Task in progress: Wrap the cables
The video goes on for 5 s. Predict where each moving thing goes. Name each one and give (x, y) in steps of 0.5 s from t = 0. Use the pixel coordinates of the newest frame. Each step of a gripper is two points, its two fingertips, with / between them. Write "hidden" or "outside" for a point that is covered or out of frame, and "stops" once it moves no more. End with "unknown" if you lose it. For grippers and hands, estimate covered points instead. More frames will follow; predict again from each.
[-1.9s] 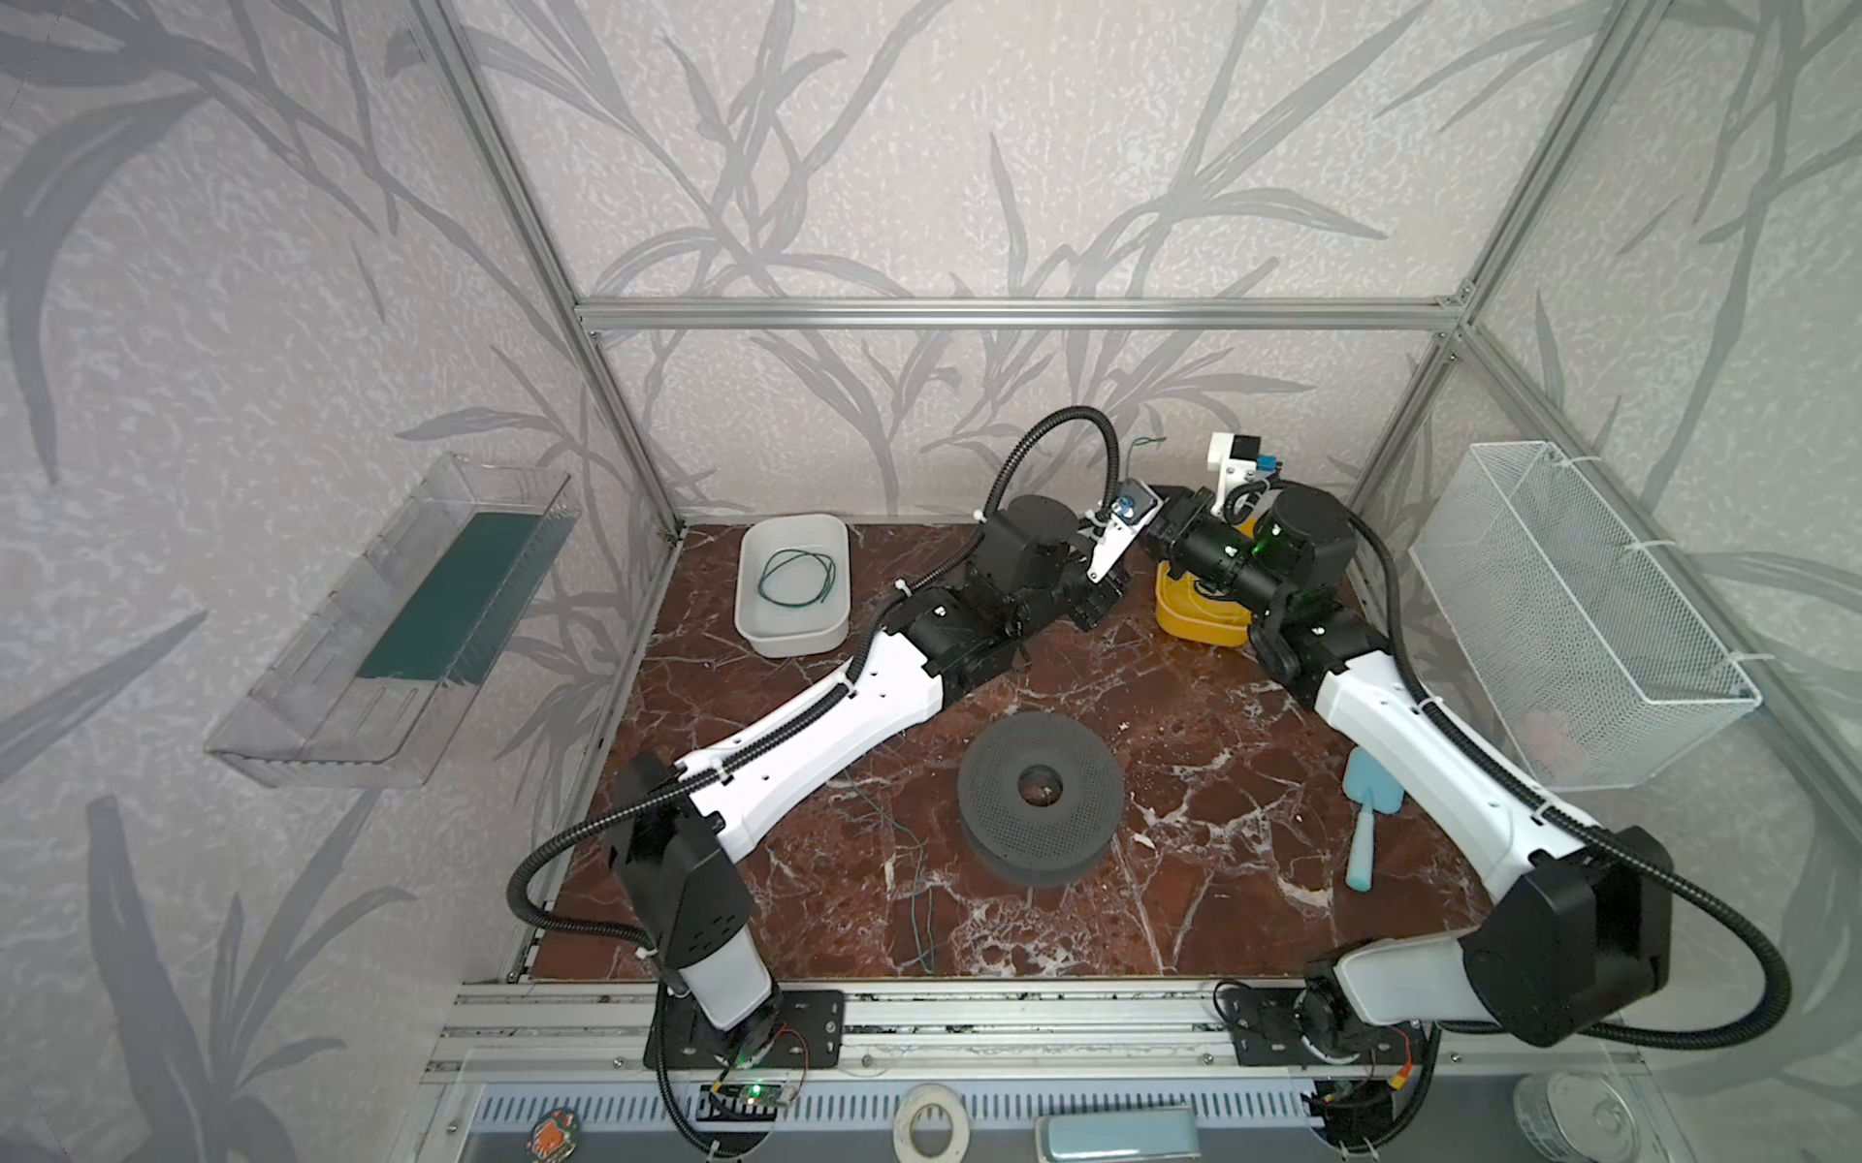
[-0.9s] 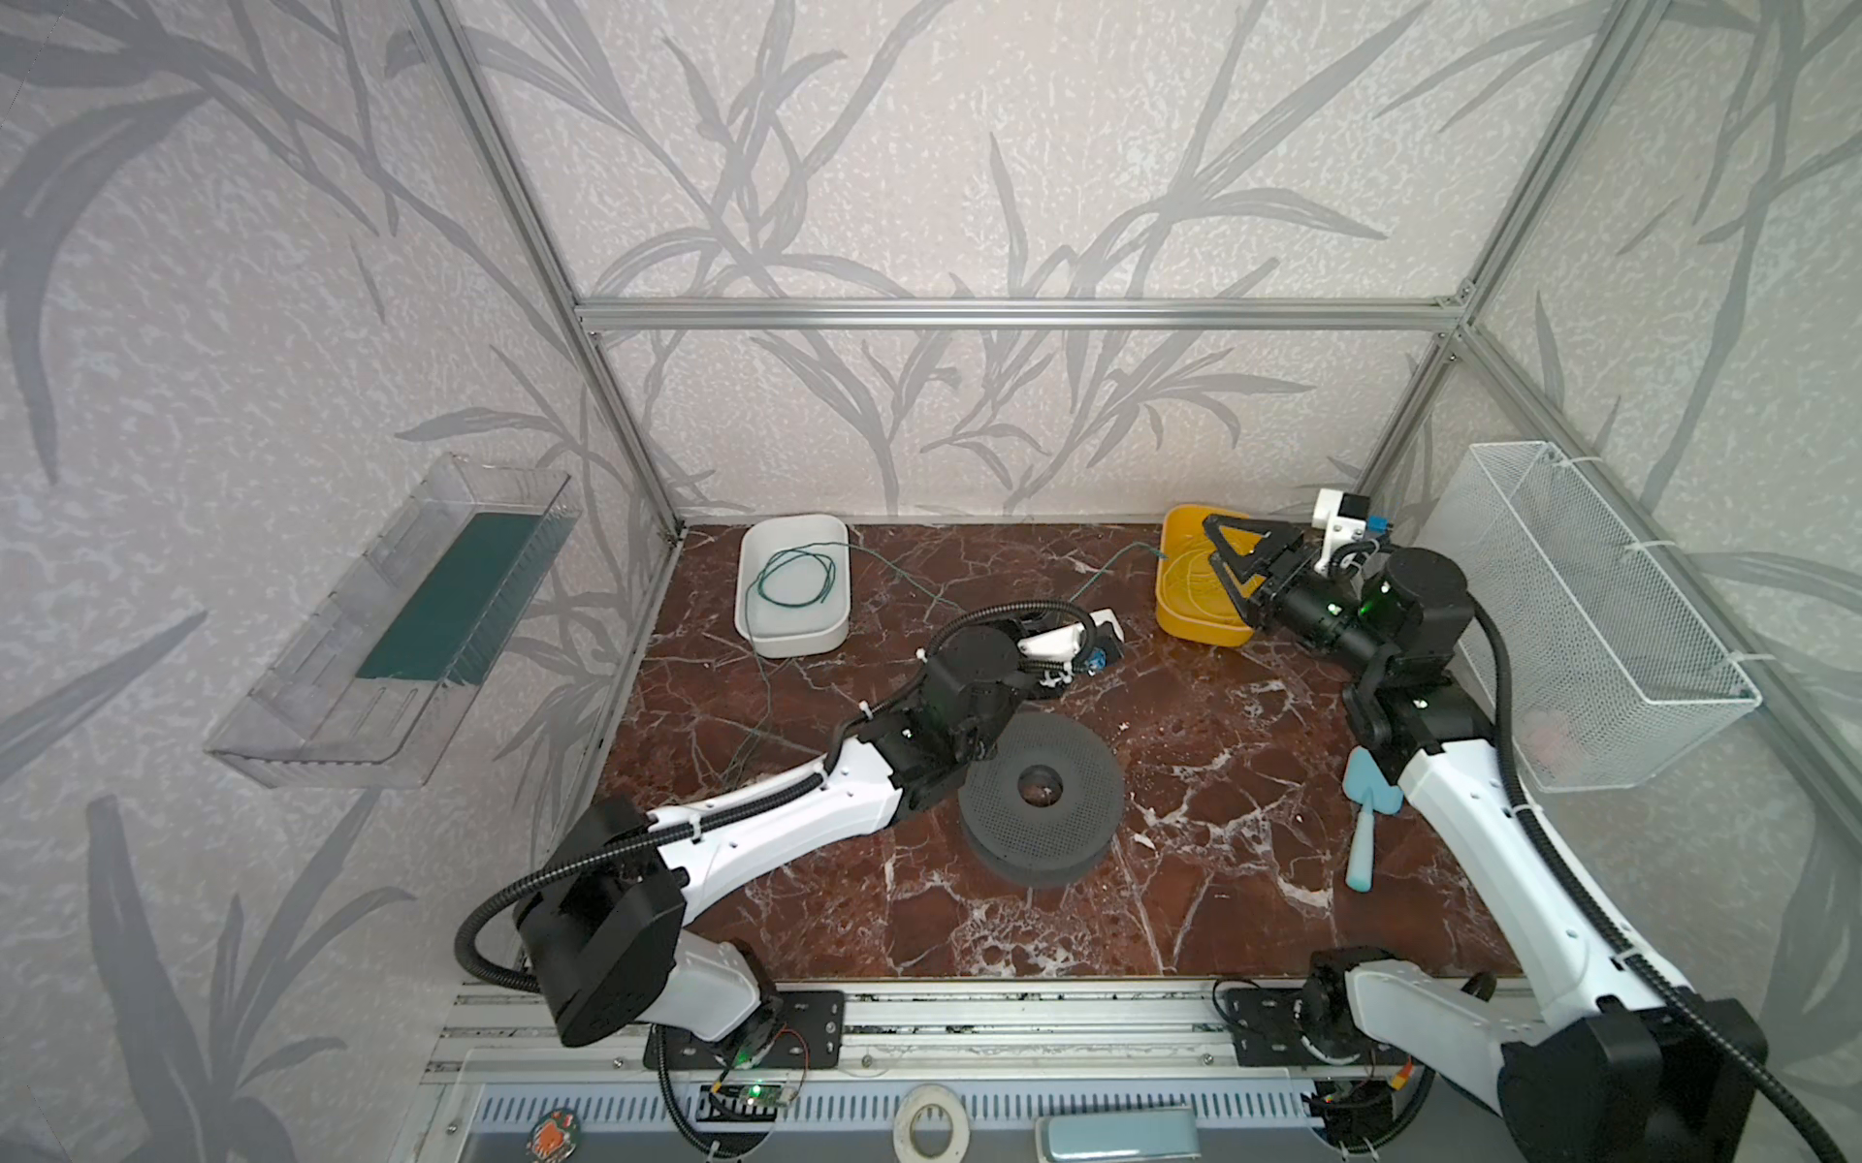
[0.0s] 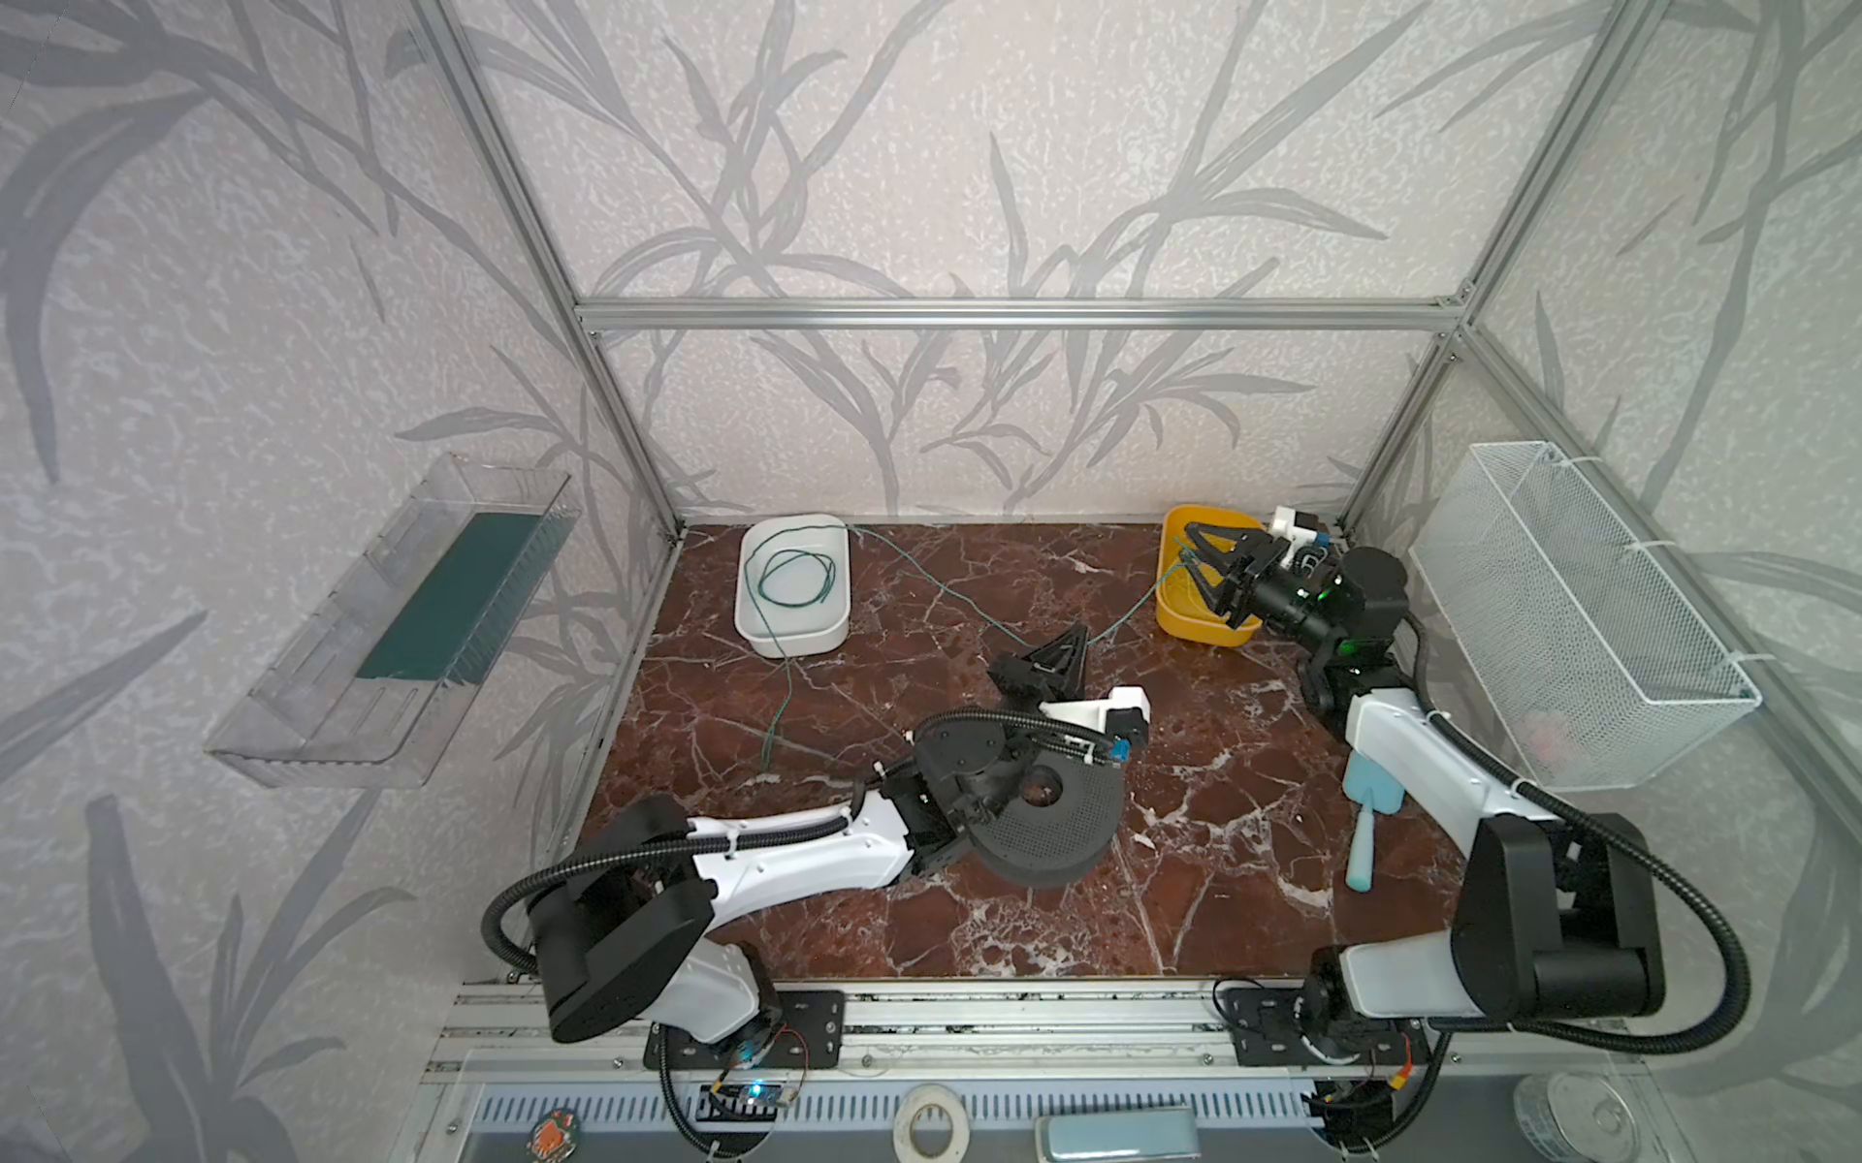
green cable: (937, 590) (937, 597) (945, 603) (932, 603) (906, 594) (897, 595) (890, 602) stops
robot's left gripper: (1085, 631)/(1086, 632) (1079, 643)/(1079, 644) (1062, 673)/(1063, 674) (1036, 627)/(1073, 700) (1122, 548)/(1152, 598) (1134, 578)/(1143, 595) (1132, 589)/(1134, 594) (1123, 596)/(1124, 598) (1113, 593)/(1126, 614) (1110, 603)/(1113, 609) (1099, 608)/(1100, 609)
robot's right gripper: (1188, 525)/(1182, 549) (1193, 528)/(1192, 530) (1194, 527)/(1194, 528) (1210, 506)/(1210, 508) (1167, 520)/(1167, 521) (1155, 534)/(1155, 535) (1148, 545)/(1149, 546) (1139, 547)/(1140, 548) (1134, 553)/(1135, 554) (1131, 556)/(1132, 557) (1128, 553)/(1139, 569)

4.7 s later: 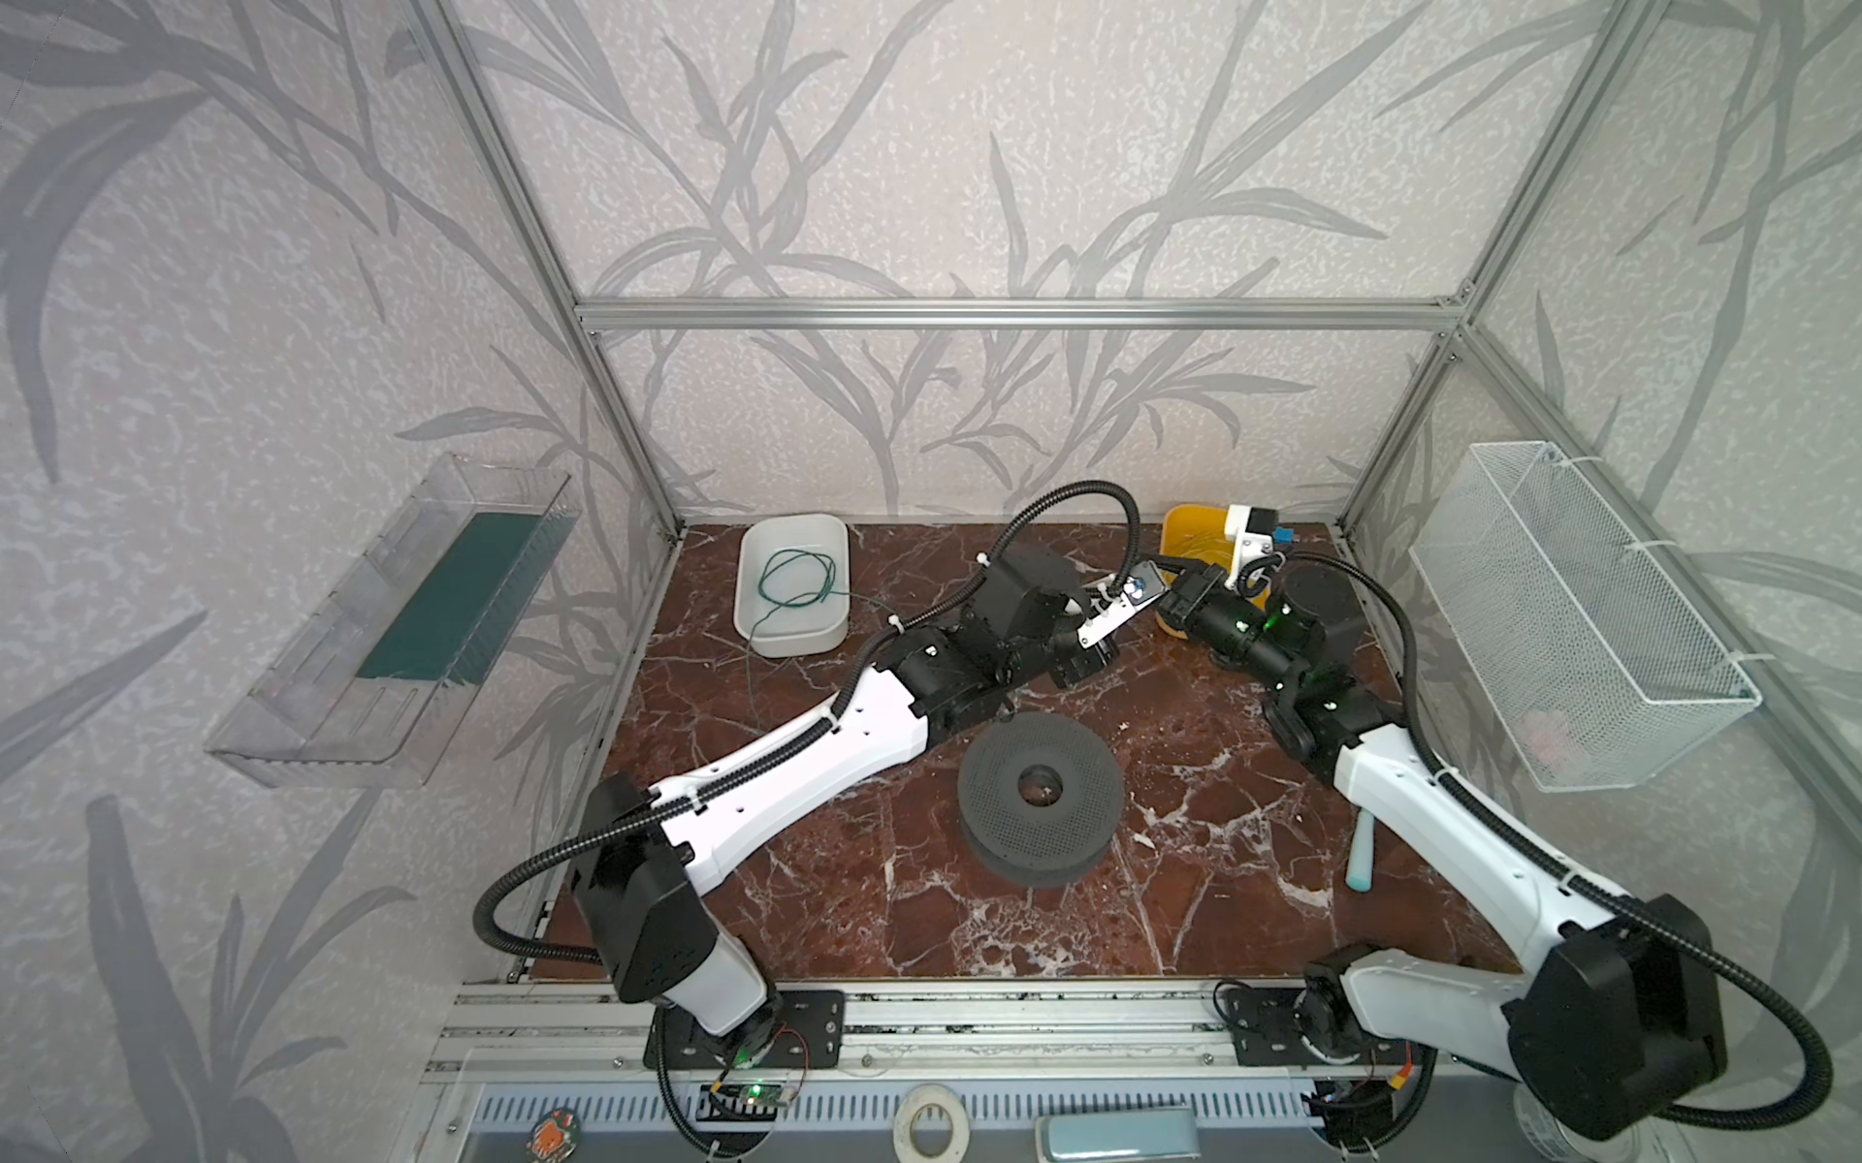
green cable: (884, 605) (884, 605) (861, 581) (861, 576) (861, 576) (861, 576) (865, 576) (872, 576) (874, 579) (853, 598) (844, 625)
robot's left gripper: (1110, 605)/(1111, 607) (1083, 634)/(1084, 635) (1086, 638)/(1085, 639) (1087, 629)/(1087, 629) (1087, 630)/(1086, 631) (1085, 630)/(1084, 630) (1086, 629)/(1086, 630) (1095, 610)/(1094, 611) (1093, 602)/(1093, 602) (1038, 610)/(1038, 610) (974, 630)/(975, 631)
robot's right gripper: (1131, 557)/(1131, 558) (1148, 550)/(1169, 565) (1131, 589)/(1161, 586) (1113, 619)/(1146, 615) (1101, 583)/(1120, 581) (1109, 586)/(1113, 586) (1144, 588)/(1146, 589) (1183, 590)/(1184, 591) (1186, 577)/(1186, 579) (1248, 514)/(1253, 540) (1154, 713)/(1185, 736)

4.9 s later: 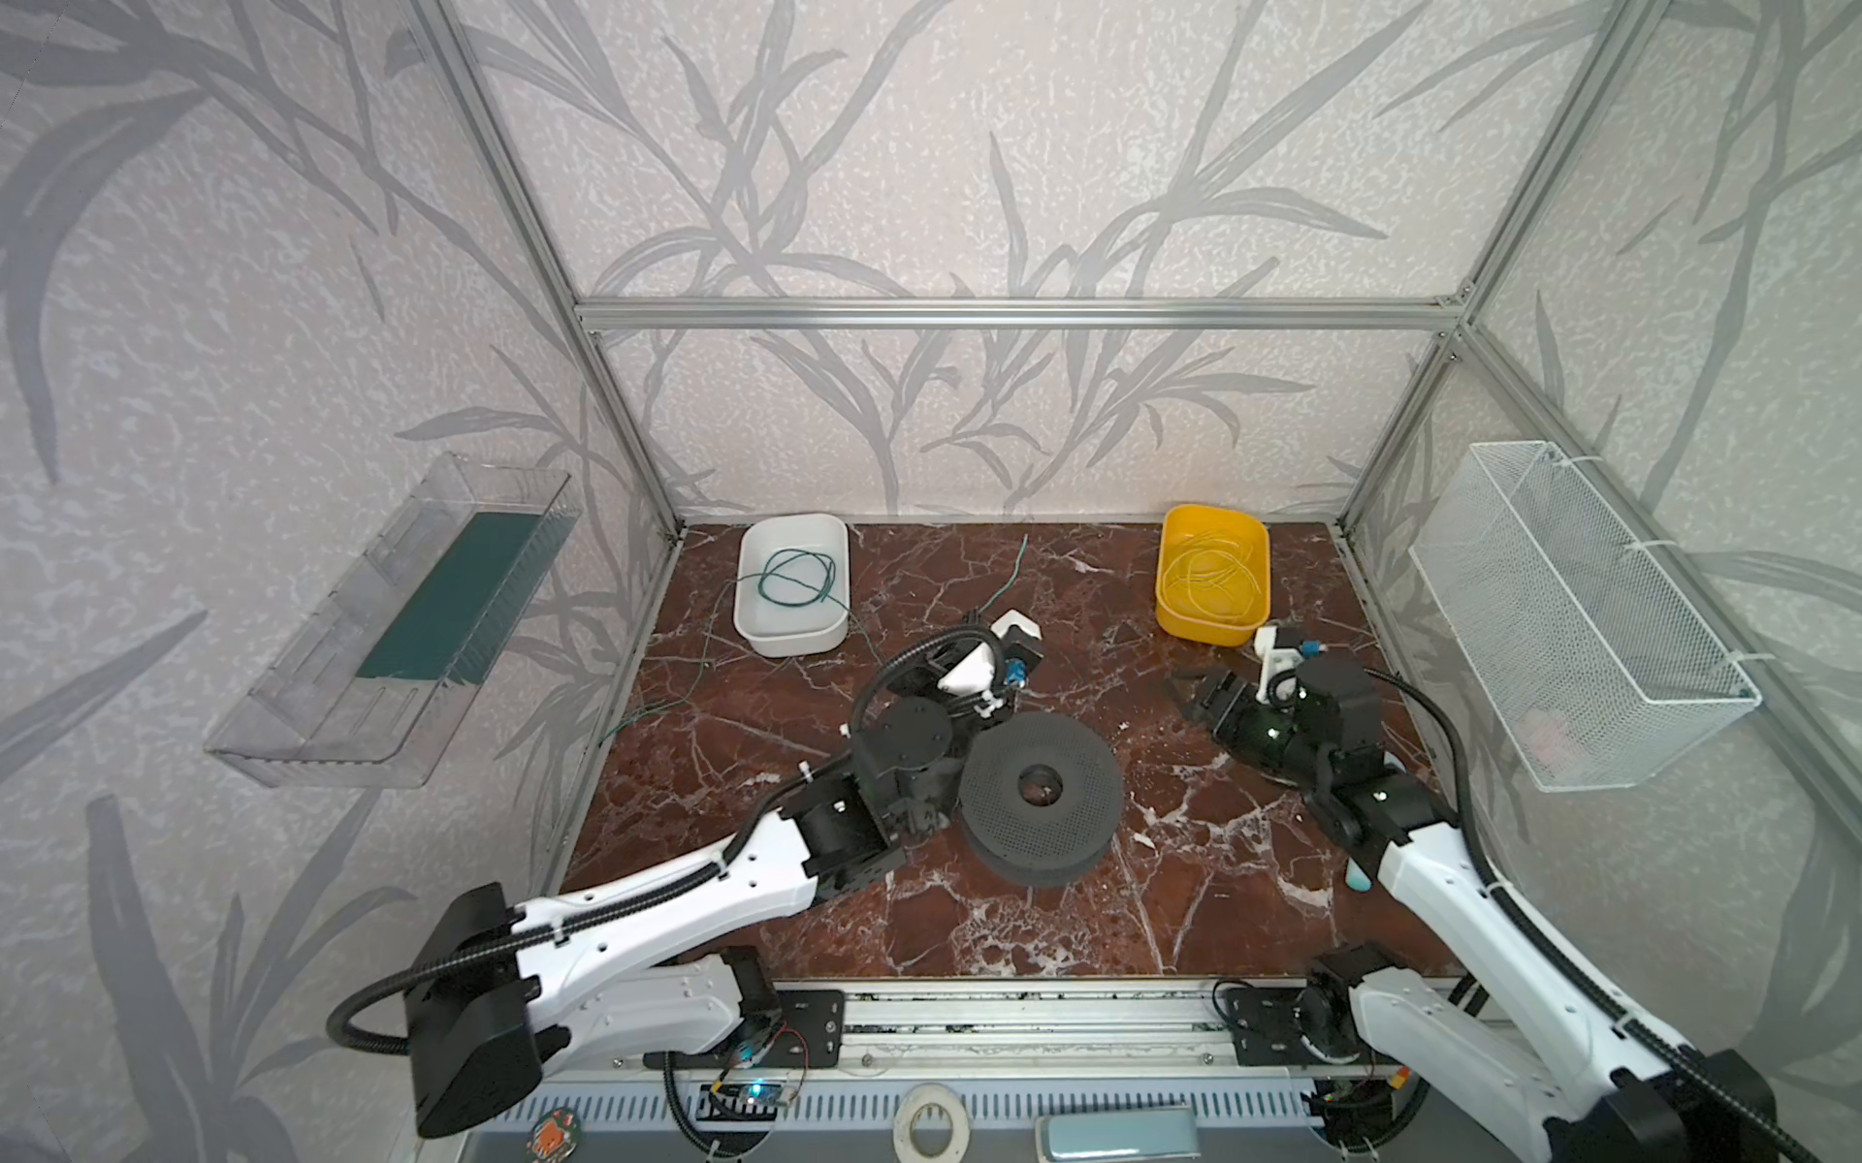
green cable: (844, 616) (839, 646) (831, 657) (826, 657) (826, 657) (826, 659) (829, 665) stops
grey spool: (1042, 797) (1042, 797) (1042, 797) (1042, 797) (1039, 796) (1030, 787) (1043, 757) (1062, 715) (1064, 686) (1066, 661) (1071, 651)
robot's left gripper: (978, 616)/(980, 617) (930, 664)/(931, 664) (922, 688)/(923, 688) (916, 707)/(917, 708) (922, 709)/(923, 709) (909, 716)/(910, 717) (890, 725)/(891, 726) (876, 727)/(878, 728) stops
robot's right gripper: (1166, 677)/(1195, 703) (1129, 787)/(1156, 801) (1121, 805)/(1137, 815) (1106, 805)/(1119, 813) (1094, 796)/(1103, 802) (1090, 784)/(1094, 787) (1096, 747)/(1098, 748) (1107, 693)/(1110, 693) (1087, 672)/(1091, 671) (1058, 658)/(1062, 657) (1038, 642)/(1042, 641)

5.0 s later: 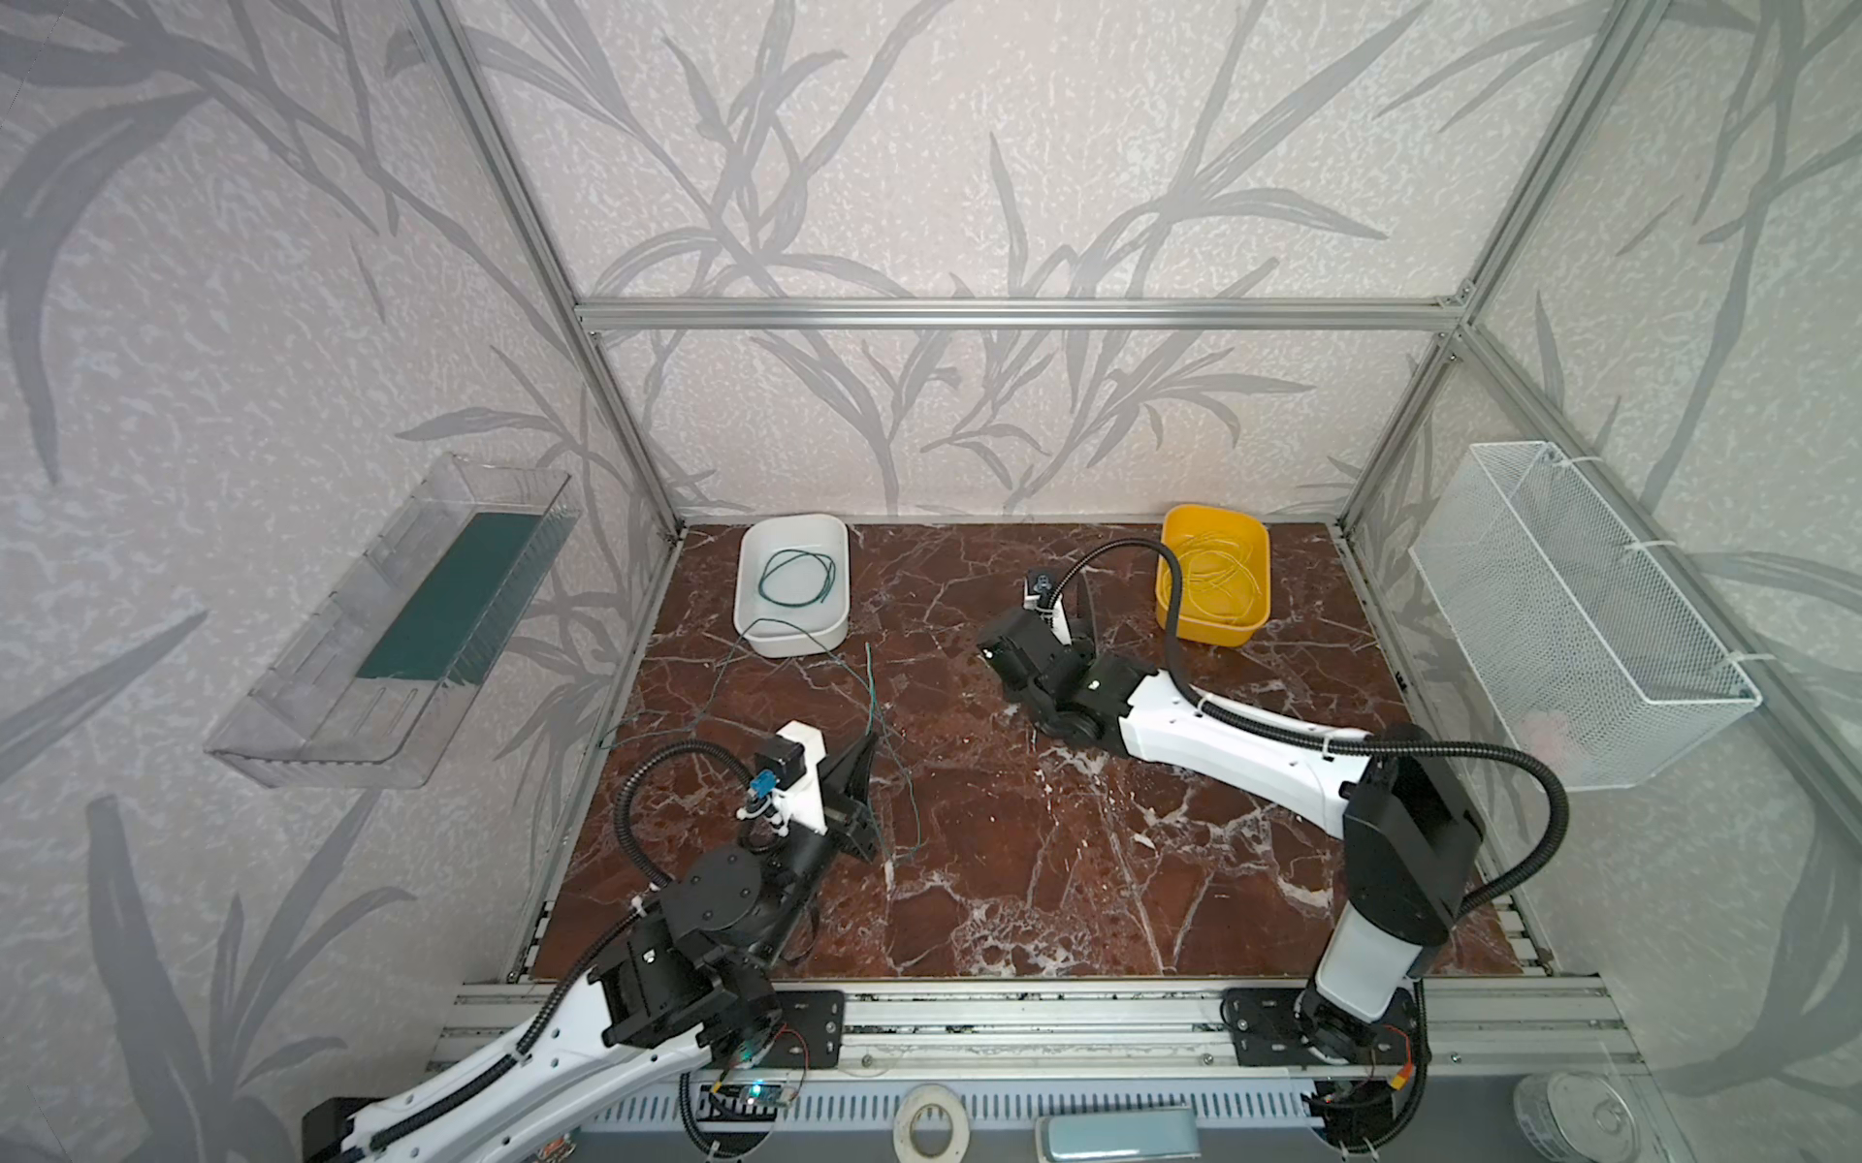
green cable: (832, 675) (832, 675) (832, 675) (832, 675) (834, 675) (838, 675) (856, 679) (890, 686) (938, 676) (976, 690) (979, 700)
robot's left gripper: (876, 735)/(877, 735) (876, 735)/(877, 735) (878, 736)/(879, 736) (878, 736)/(879, 736) (882, 737)/(884, 737) (885, 737)/(887, 738) (891, 724)/(892, 724) (895, 609)/(897, 609) (925, 532)/(927, 533) (967, 557)/(968, 558) (955, 581)/(957, 582)
robot's right gripper: (1038, 642)/(1042, 641) (1035, 640)/(1039, 639) (1041, 642)/(1045, 642) (1042, 644)/(1046, 644) (1039, 642)/(1053, 643) (1035, 639)/(1056, 639) (1022, 631)/(1057, 628) (1074, 665)/(1112, 656) (1059, 707)/(1096, 694) (1027, 808)/(1069, 795) (986, 873)/(1032, 866)

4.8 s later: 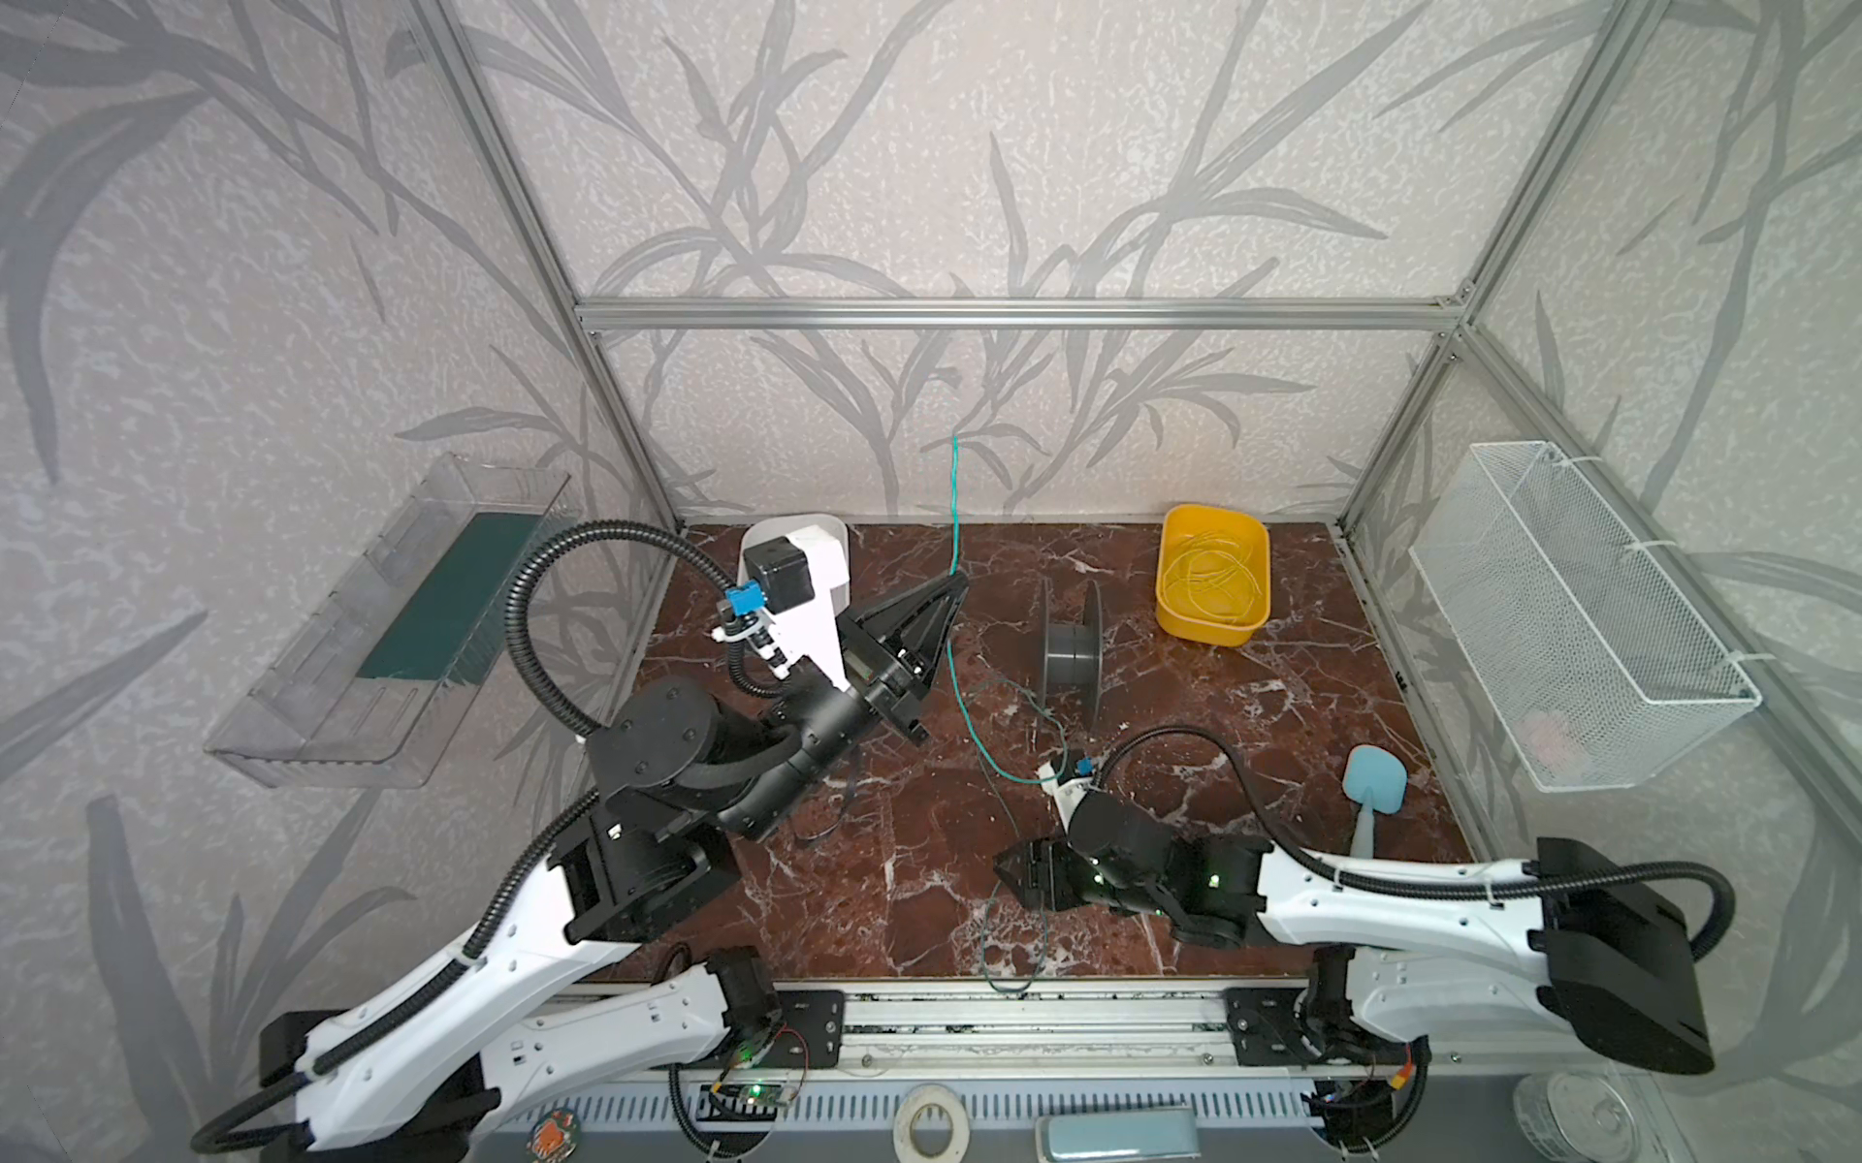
green cable: (983, 698) (972, 704) (954, 704) (1034, 704) (1112, 696) (1177, 680) (1181, 680) (1179, 671) (1176, 639) (1165, 609) (1154, 600)
robot's left gripper: (967, 577)/(969, 578) (947, 591)/(948, 591) (913, 594)/(915, 594) (925, 584)/(926, 585) (1094, 577)/(1095, 578) (1190, 595)/(1191, 596) (1216, 634)/(1217, 636) (1206, 612)/(1207, 613) (1180, 588)/(1181, 589) (1153, 543)/(1154, 544) (1143, 540)/(1145, 541)
robot's right gripper: (995, 864)/(1041, 854) (977, 878)/(1010, 874) (1014, 860)/(1016, 859) (1176, 786)/(1178, 786) (1265, 754)/(1268, 754) (1244, 751)/(1247, 752) (1231, 753)/(1248, 762) (1209, 733)/(1233, 745) (1195, 691)/(1216, 705) (1185, 681)/(1192, 711) (1154, 667)/(1153, 702)

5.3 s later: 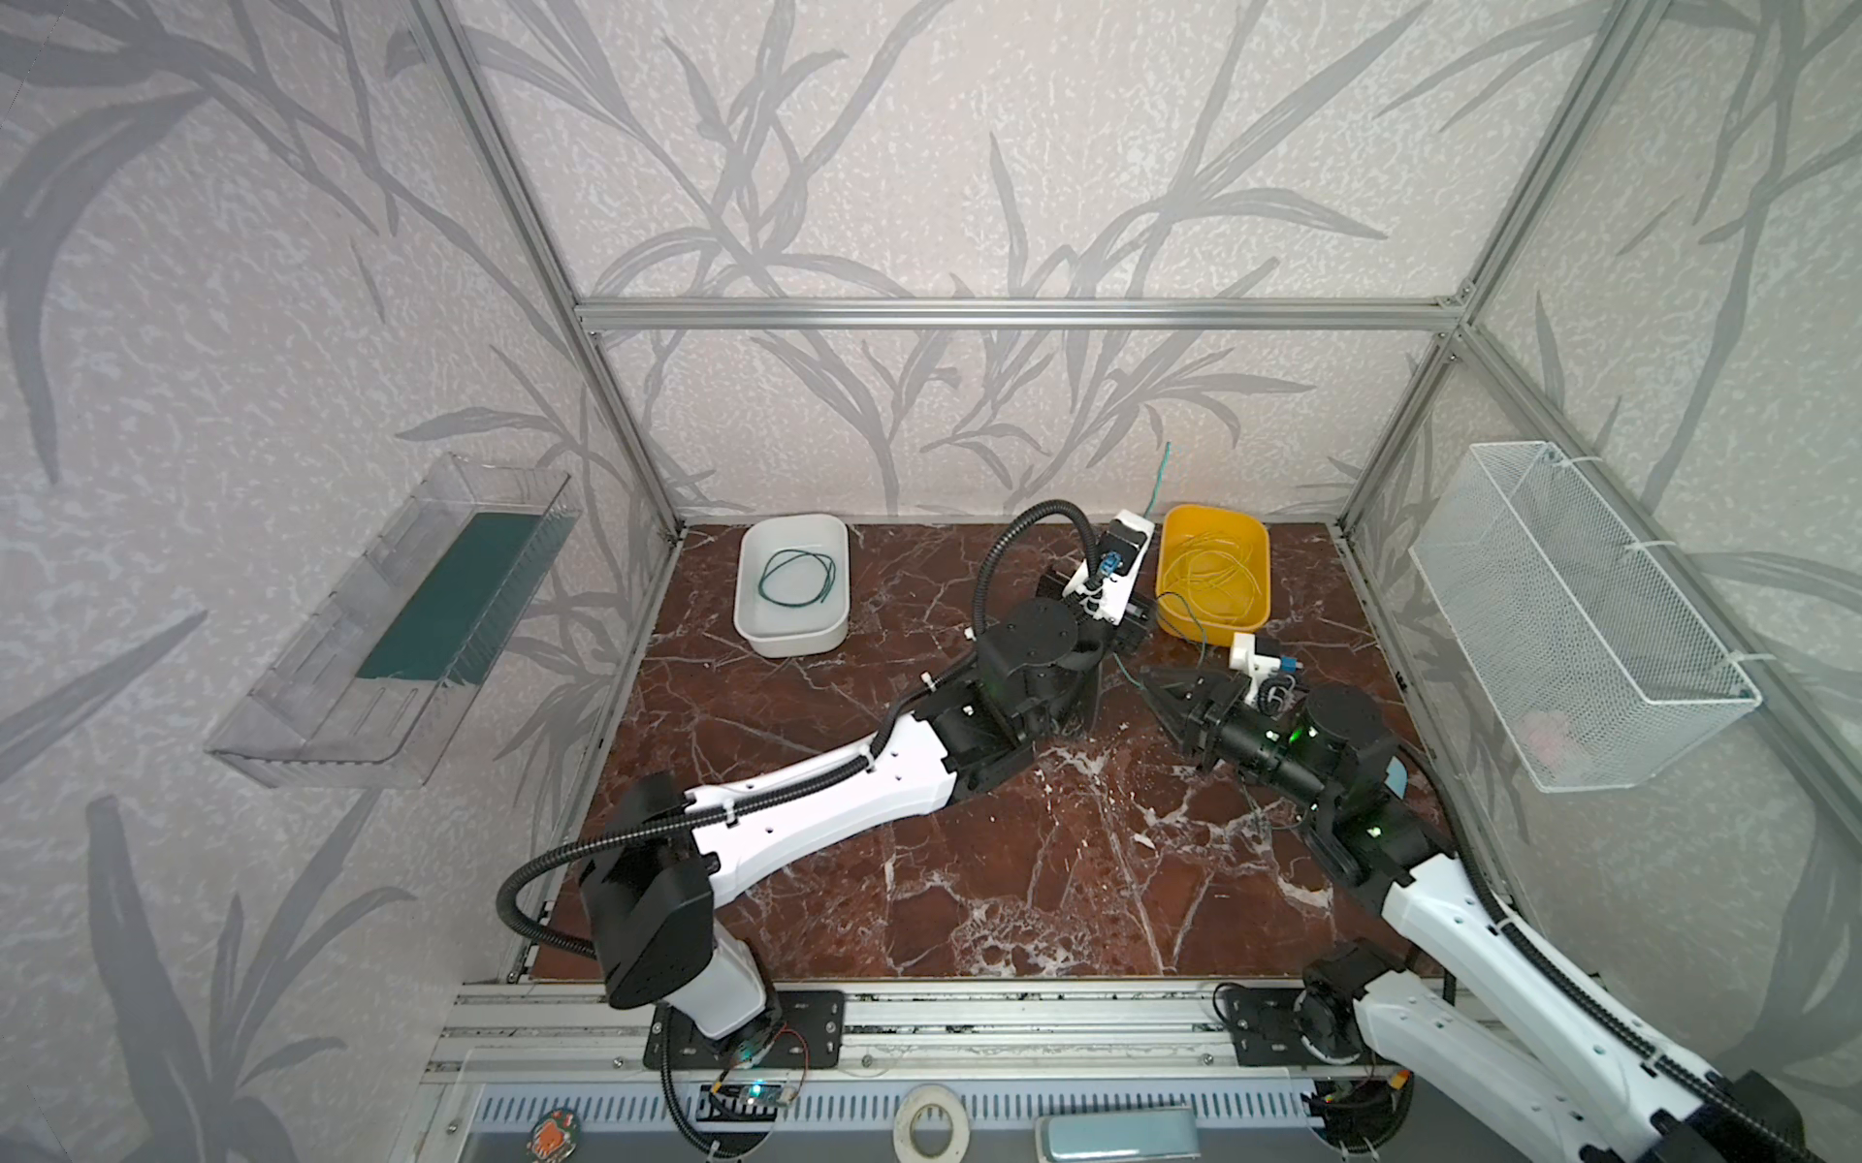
green cable: (1152, 593) (1136, 606) (1120, 620) (1114, 625) (1111, 628) (1111, 633) (1111, 640) (1129, 634) (1139, 639) stops
robot's left gripper: (1137, 539)/(1138, 540) (1098, 535)/(1134, 553) (925, 496)/(1005, 530) (1049, 610)/(1045, 658) (1069, 605)/(1055, 642) (1066, 599)/(1062, 609) (1051, 615)/(1050, 616) (1060, 615)/(1060, 616) (1062, 652)/(1063, 654) (1099, 648)/(1100, 650) (1106, 657)/(1107, 658)
robot's right gripper: (1140, 671)/(1139, 683) (1147, 659)/(1147, 661) (1147, 658)/(1147, 660) (1143, 662)/(1143, 664) (1144, 669)/(1144, 671) (1146, 674)/(1146, 675) (1146, 672)/(1146, 674) (1149, 639)/(1149, 656) (1169, 627)/(1169, 655) (1164, 628)/(1165, 656) (1149, 624)/(1152, 645)

